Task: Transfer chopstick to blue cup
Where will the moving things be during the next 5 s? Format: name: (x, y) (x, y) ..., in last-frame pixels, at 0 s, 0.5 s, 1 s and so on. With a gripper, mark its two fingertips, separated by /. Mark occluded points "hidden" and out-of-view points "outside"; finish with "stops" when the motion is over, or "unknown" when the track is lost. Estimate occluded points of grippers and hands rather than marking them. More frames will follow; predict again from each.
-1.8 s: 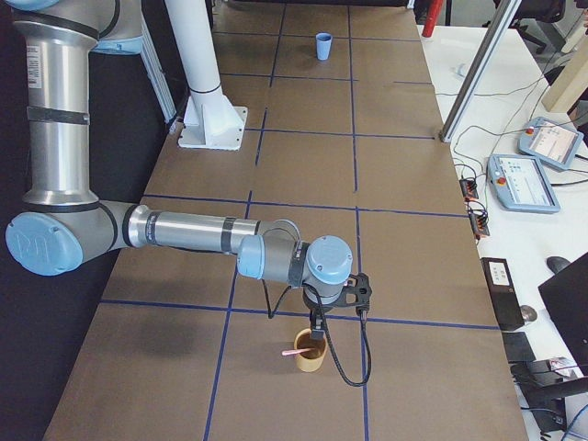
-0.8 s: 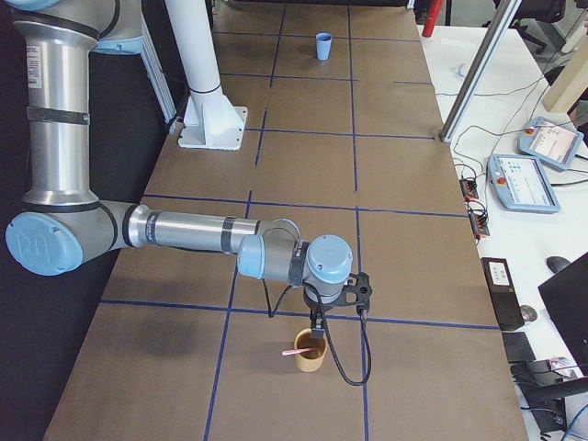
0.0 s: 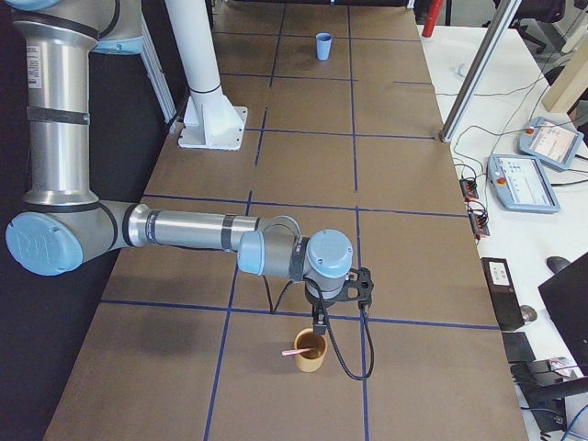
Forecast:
blue cup: (323, 46) (323, 46) (323, 46) (323, 46) (324, 47) (325, 44) (331, 40) (323, 69) (320, 91) (318, 111) (316, 116)
robot's left gripper: (332, 2)/(332, 8) (328, 20)/(329, 26) (324, 29)/(325, 35) (321, 35)/(322, 41) (323, 39)/(323, 42) (323, 39)/(324, 39) (329, 34)/(329, 34) (321, 62)/(321, 62) (320, 88)/(320, 89) (317, 104)/(318, 104) (315, 111)/(315, 111)

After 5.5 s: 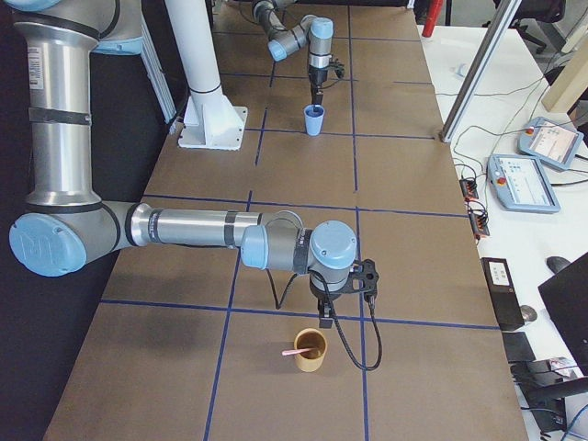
pink chopstick: (298, 351) (298, 351) (298, 351) (298, 351) (298, 351) (298, 351) (298, 352) (298, 353) (298, 356) (299, 345) (299, 315)
robot's left gripper: (315, 107)/(316, 112) (322, 75)/(327, 83) (322, 49)/(327, 56) (326, 37)/(330, 44) stops
robot's right gripper: (324, 285)/(324, 319) (327, 282)/(328, 316) (319, 299)/(322, 333) (312, 316)/(319, 352) (296, 323)/(302, 359) (290, 327)/(297, 361) (292, 334)/(299, 364) (293, 343)/(297, 361) (292, 360)/(293, 364) (292, 337)/(293, 341) (286, 306)/(287, 310)

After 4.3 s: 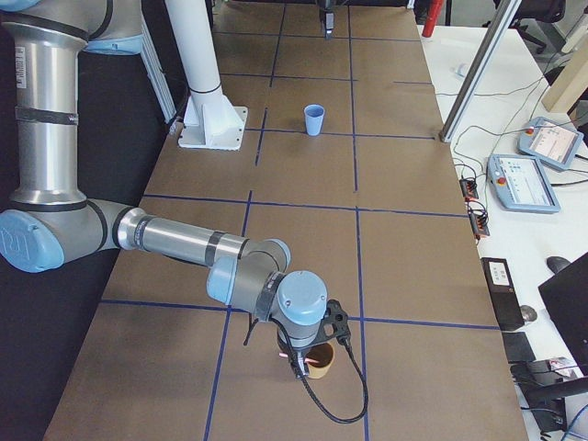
pink chopstick: (299, 358) (299, 328) (312, 288) (352, 228) (353, 178) (336, 132) (320, 93) (308, 89) (306, 94) (305, 99) (304, 105)
robot's left gripper: (324, 34)/(328, 41) (324, 34)/(328, 41) (324, 34)/(328, 41) (324, 32)/(327, 40) (330, 22)/(332, 31) (339, 7)/(338, 16) outside/(345, 3) outside/(341, 1) stops
robot's right gripper: (292, 356)/(293, 359) (286, 315)/(287, 318) (301, 291)/(302, 295) (349, 224)/(350, 227) (356, 154)/(357, 157) (333, 97)/(333, 99) (310, 77)/(309, 78) (299, 72)/(298, 74) (297, 78)/(297, 79) (299, 81)/(298, 86) (307, 77)/(303, 92)

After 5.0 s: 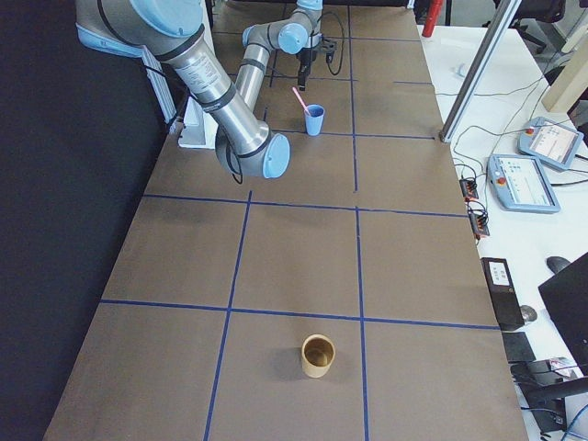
robot's left gripper: outside/(340, 1) outside/(338, 0) outside outside stops
robot's right gripper: (306, 77)/(302, 91) (317, 93)/(313, 111) (329, 139)/(330, 159) (337, 197)/(340, 222) (343, 231)/(345, 261) (342, 261)/(346, 292) (327, 283)/(326, 317) stops

